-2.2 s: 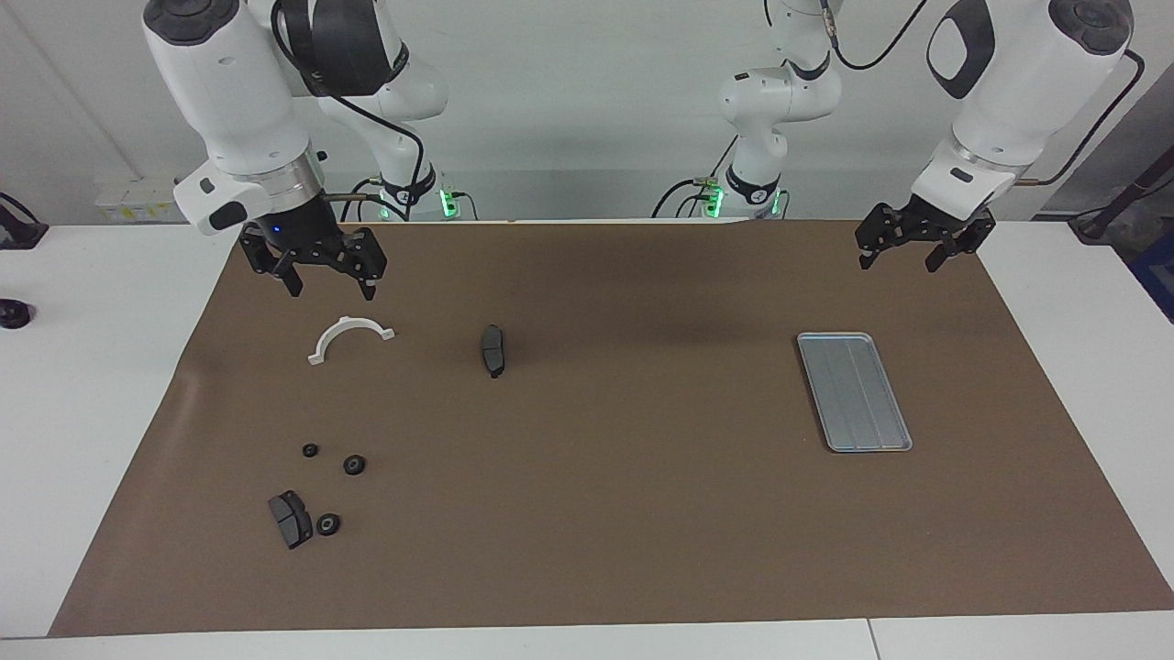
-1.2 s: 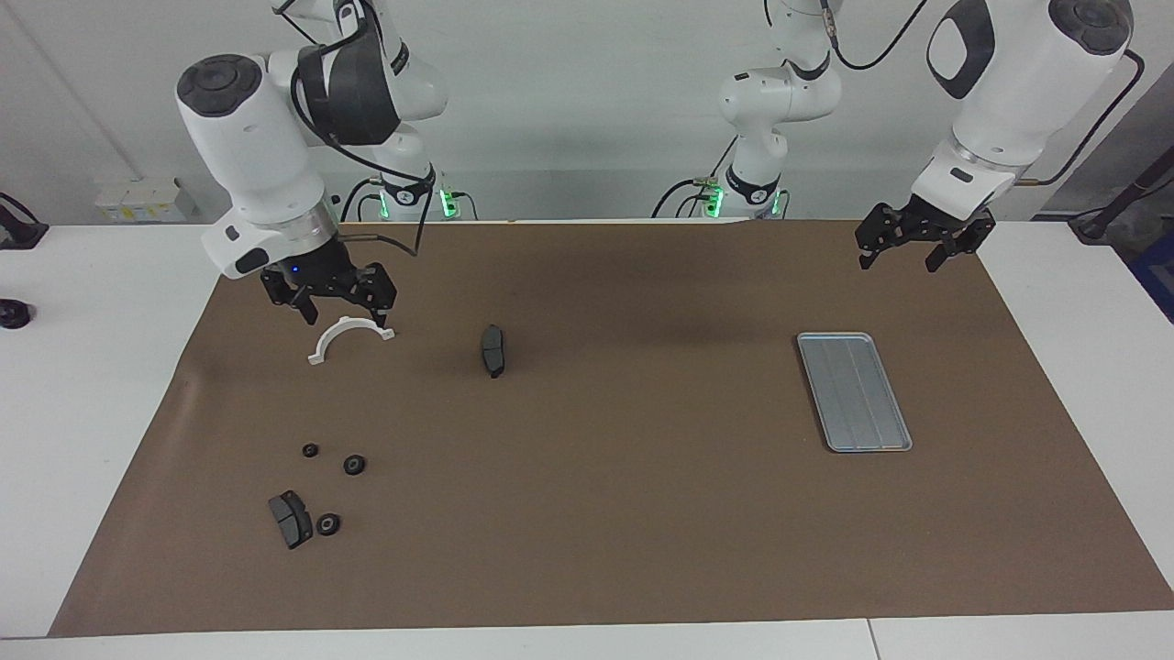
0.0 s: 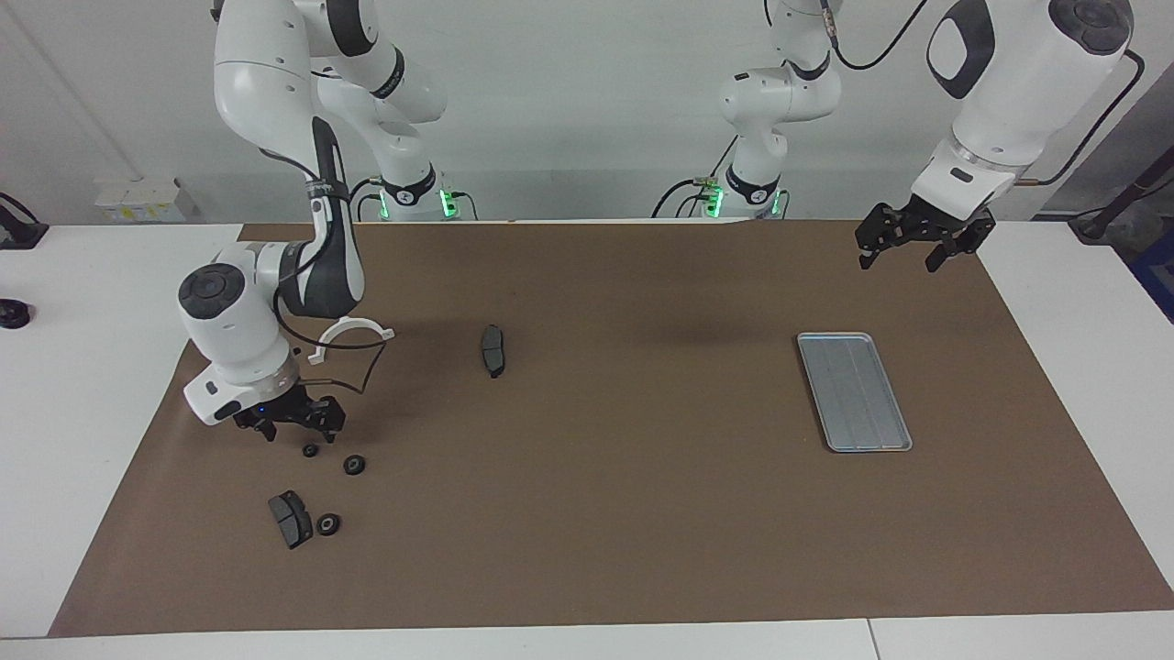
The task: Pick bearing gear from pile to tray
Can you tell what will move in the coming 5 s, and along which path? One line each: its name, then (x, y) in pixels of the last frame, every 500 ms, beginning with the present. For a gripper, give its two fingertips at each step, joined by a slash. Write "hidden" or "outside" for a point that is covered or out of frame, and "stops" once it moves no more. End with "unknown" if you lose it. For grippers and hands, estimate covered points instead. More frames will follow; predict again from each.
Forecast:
small black bearing gear: (310, 449) (310, 449) (310, 449) (310, 449) (310, 449) (316, 454) (430, 425) (555, 391) (637, 373) (666, 391) (671, 392)
robot's left gripper: (868, 264)/(930, 265) (868, 264)/(930, 265) (868, 264)/(930, 265) (868, 264)/(930, 265) (868, 264)/(930, 265) (868, 264)/(930, 265) (868, 264)/(930, 265) (868, 264)/(930, 265) (868, 264)/(930, 265) (869, 267)/(930, 267) (823, 321)/(879, 315)
robot's right gripper: (273, 437)/(329, 439) (281, 447)/(324, 449) (290, 449)/(318, 451) (297, 450)/(317, 451) (301, 451)/(315, 452) (305, 455)/(319, 455) (416, 434)/(431, 433) (552, 390)/(567, 389) (633, 377)/(647, 374) (658, 383)/(685, 376) (609, 407)/(657, 399)

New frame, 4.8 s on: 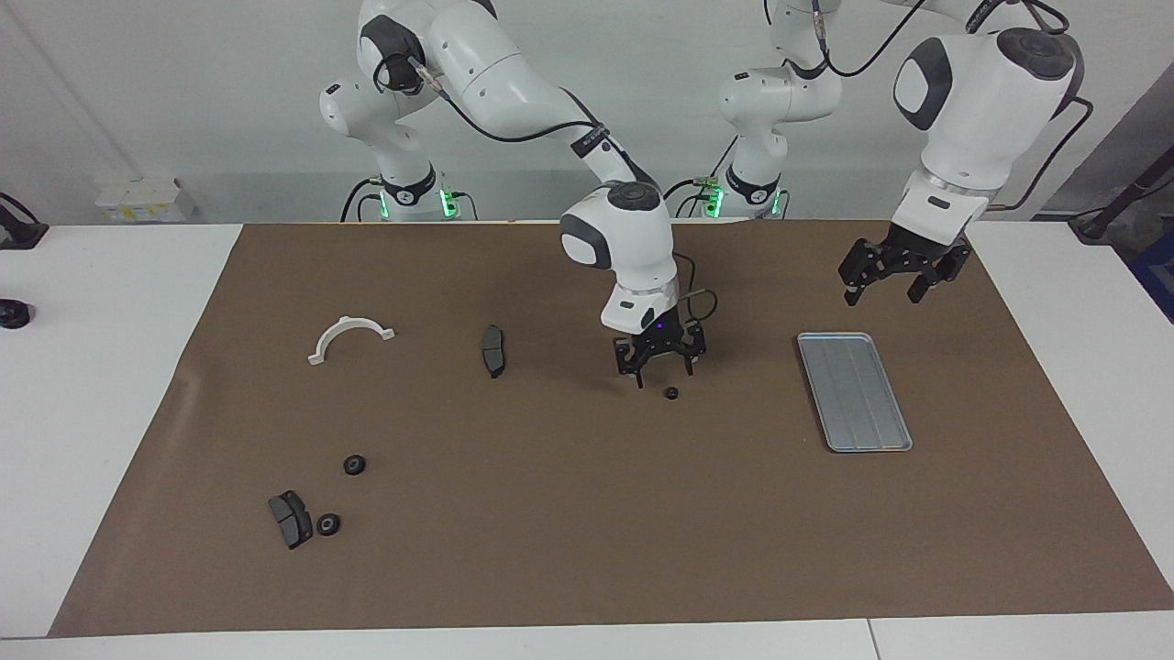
small black bearing gear: (671, 392) (671, 392) (671, 392) (671, 392) (670, 392) (697, 390) (817, 382) (866, 394) (859, 409) stops
black bearing gear: (354, 464) (354, 464) (354, 464) (354, 464) (354, 464) (354, 464) (354, 464) (357, 462) (372, 458) (461, 436) (591, 401)
robot's left gripper: (856, 299)/(915, 296) (751, 364)/(802, 353) (684, 397)/(722, 383) (663, 401)/(687, 391) (661, 400)/(679, 391) (679, 399)/(690, 394) (820, 383)/(831, 378) (881, 395)/(892, 392) (852, 414)/(871, 410) (858, 381)/(906, 373) (817, 350)/(869, 342)
robot's right gripper: (643, 386)/(689, 374) (523, 453)/(573, 452) (376, 491)/(427, 492) (340, 490)/(388, 490) (338, 481)/(380, 482) (336, 472)/(370, 473) (338, 469)/(368, 470) (346, 465)/(369, 466) (352, 463)/(372, 463) (453, 444)/(475, 439) (592, 405)/(612, 398)

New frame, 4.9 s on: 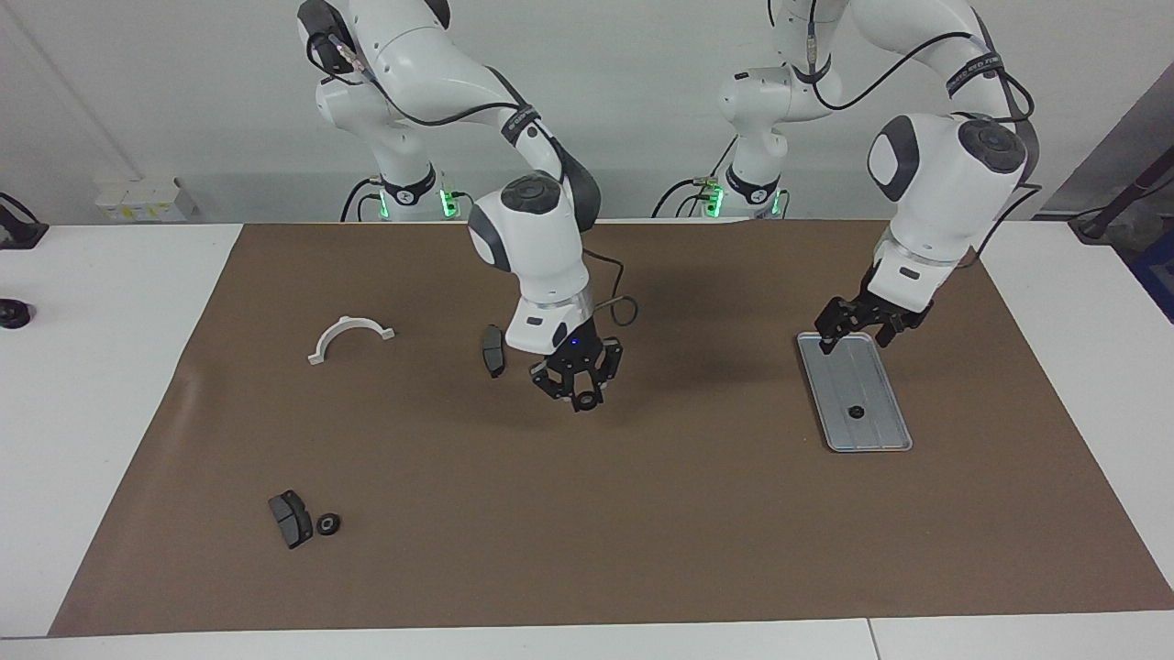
black bearing gear: (583, 401) (642, 400) (644, 412) (644, 412) (644, 412) (644, 412) (644, 412) (689, 404) (813, 384) (855, 381) (841, 377)
robot's left gripper: (827, 350)/(878, 343) (771, 355)/(820, 342) (736, 367)/(782, 350) (653, 413)/(694, 387) (634, 427)/(667, 406) (632, 419)/(653, 407) (636, 416)/(650, 408) (674, 410)/(689, 401) (822, 387)/(838, 380) (848, 381)/(864, 376) (830, 371)/(855, 365)
robot's right gripper: (581, 408)/(600, 401) (638, 407)/(655, 399) (613, 413)/(663, 397) (471, 461)/(530, 452) (332, 483)/(392, 478) (298, 489)/(353, 484) (298, 506)/(348, 500) (303, 518)/(348, 512) (307, 525)/(350, 519) (307, 526)/(347, 521) (302, 526)/(340, 522)

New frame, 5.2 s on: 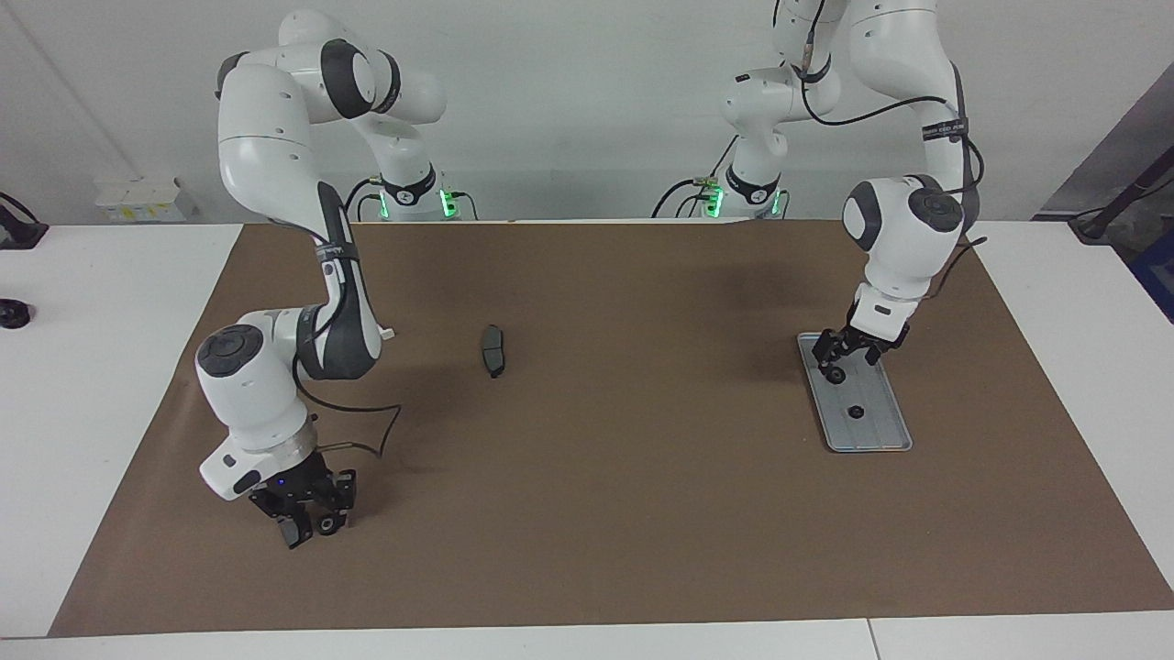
black bearing gear: (328, 524) (328, 524) (334, 524) (379, 519) (504, 481) (620, 445) (674, 431) (681, 429) (681, 429) (681, 429) (701, 423)
robot's left gripper: (828, 372)/(868, 363) (844, 351)/(893, 341) (860, 297)/(918, 294) (863, 283)/(923, 281) (864, 287)/(922, 284) (787, 346)/(838, 335) (756, 393)/(803, 376) (720, 426)/(762, 402) (681, 443)/(709, 419) (669, 437)/(694, 417) (682, 433)/(695, 423)
robot's right gripper: (303, 526)/(340, 522) (312, 525)/(342, 523) (317, 526)/(338, 524) (366, 525)/(387, 521) (513, 489)/(534, 482) (617, 449)/(635, 440) (664, 412)/(699, 397) (605, 406)/(662, 390) (462, 348)/(530, 338) (313, 303)/(380, 300) (330, 286)/(394, 285)

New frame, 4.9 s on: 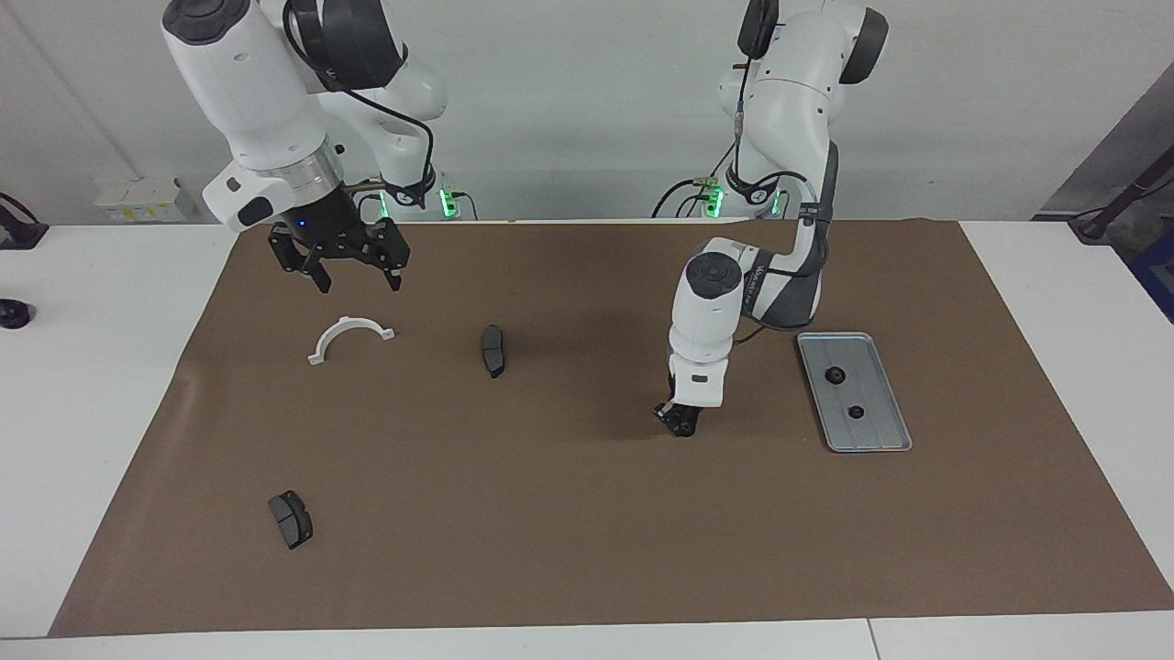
black bearing gear: (682, 427) (753, 409) (852, 370) (867, 358) stops
robot's left gripper: (678, 434)/(691, 424) (744, 415)/(759, 405) (857, 372)/(874, 366) (863, 361)/(878, 358) (850, 358)/(889, 350) (856, 358)/(904, 352) (855, 311)/(911, 309) (869, 260)/(932, 260) (868, 247)/(933, 248) (882, 239)/(948, 239) (878, 238)/(942, 240)
robot's right gripper: (329, 287)/(393, 286) (325, 286)/(389, 286) (306, 290)/(370, 292) (282, 287)/(347, 287) (261, 277)/(327, 278) stops

